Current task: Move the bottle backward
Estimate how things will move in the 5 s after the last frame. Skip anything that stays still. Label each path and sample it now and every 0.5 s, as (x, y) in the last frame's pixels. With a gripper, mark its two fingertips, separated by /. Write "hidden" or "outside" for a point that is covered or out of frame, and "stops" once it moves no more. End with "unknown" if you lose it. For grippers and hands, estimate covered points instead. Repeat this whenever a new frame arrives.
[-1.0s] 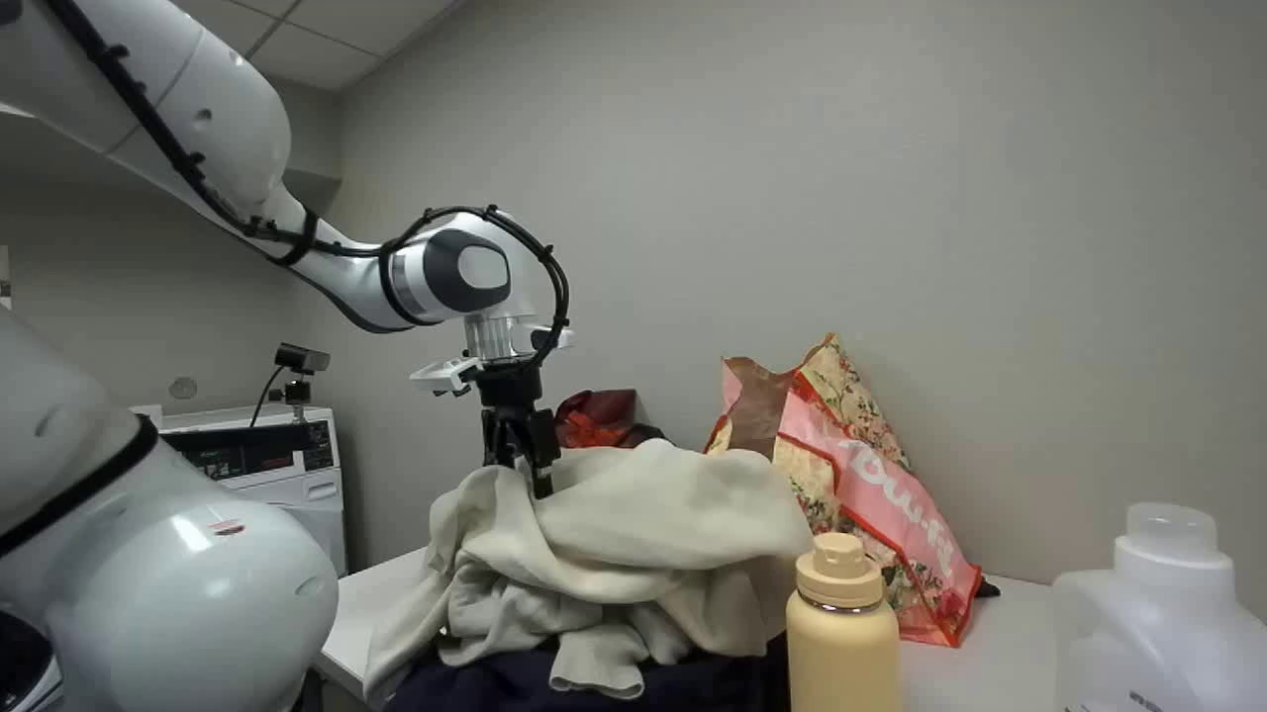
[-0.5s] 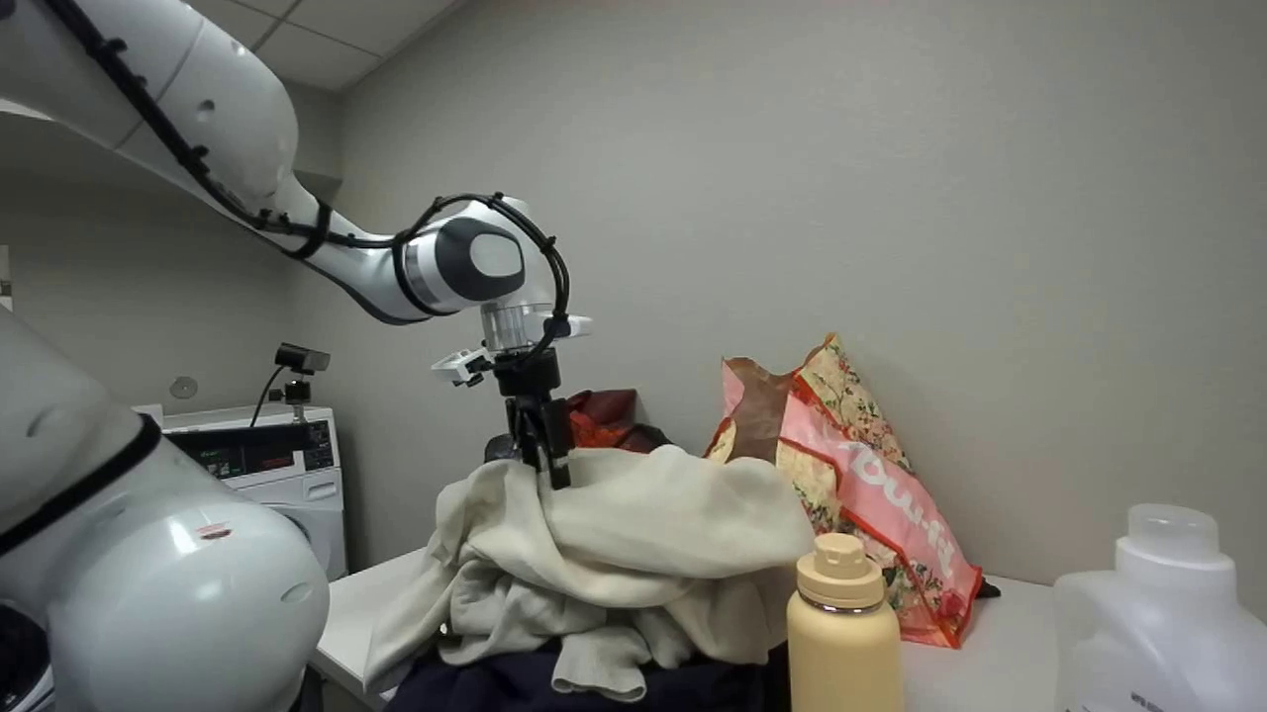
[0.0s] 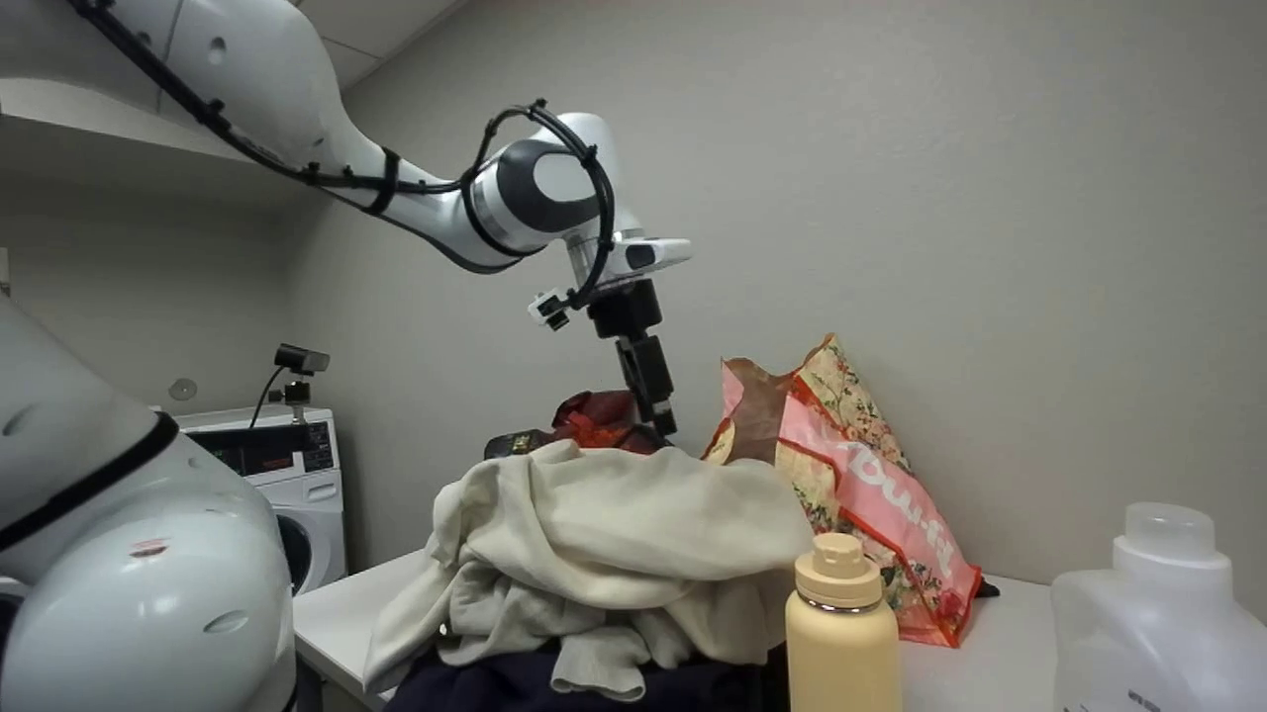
yellow water bottle: (843, 668) (843, 668) (843, 668) (843, 668) (843, 668) (843, 661) (851, 633) (887, 572) (929, 531) (961, 531) (972, 546)
gripper: (665, 434)/(647, 421) (763, 447)/(762, 431) (793, 515)/(816, 491) (802, 549)/(836, 523) (822, 563)/(847, 543) (832, 560)/(851, 544) (820, 513)/(835, 499) (844, 442)/(857, 429) (886, 436)/(899, 424) (931, 430)/(945, 419) (942, 445)/(961, 438)

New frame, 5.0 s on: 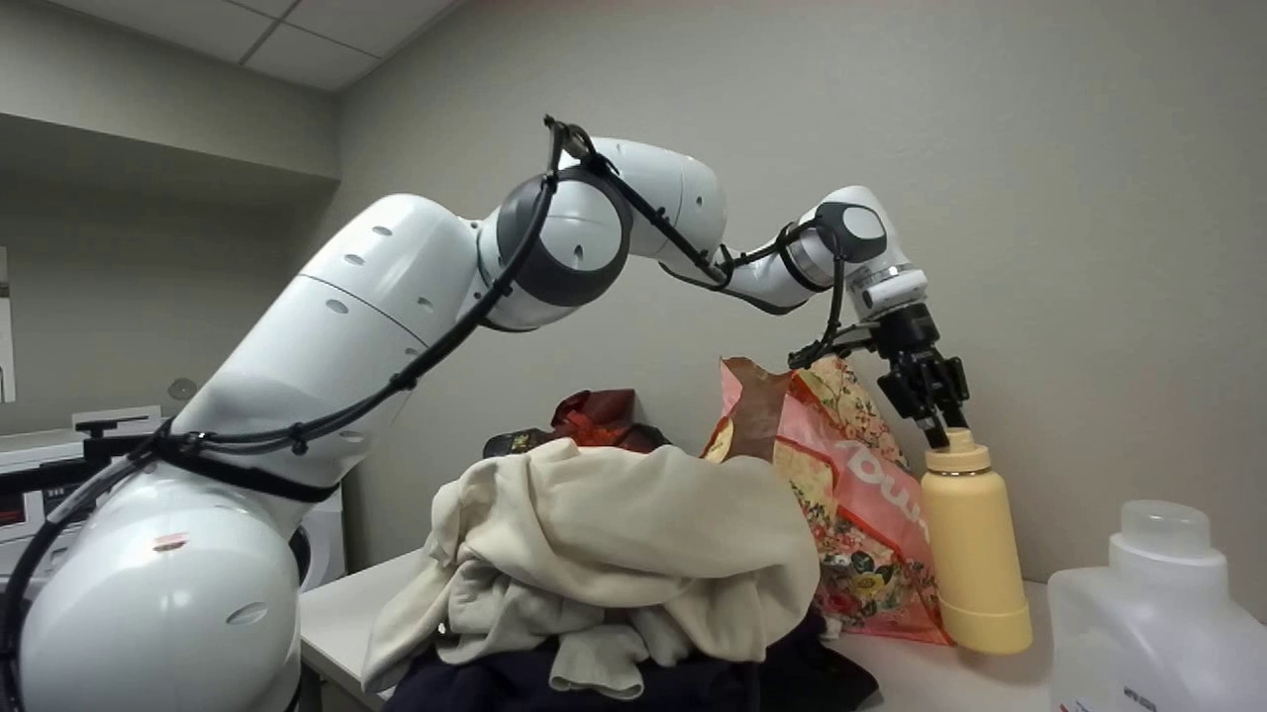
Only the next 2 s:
yellow water bottle: (972, 546) (980, 553) (976, 548) (981, 560) (985, 572)
gripper: (942, 445)/(961, 438) (954, 452)/(975, 445) (949, 450)/(973, 443) (929, 435)/(974, 420) (908, 395)/(952, 378)

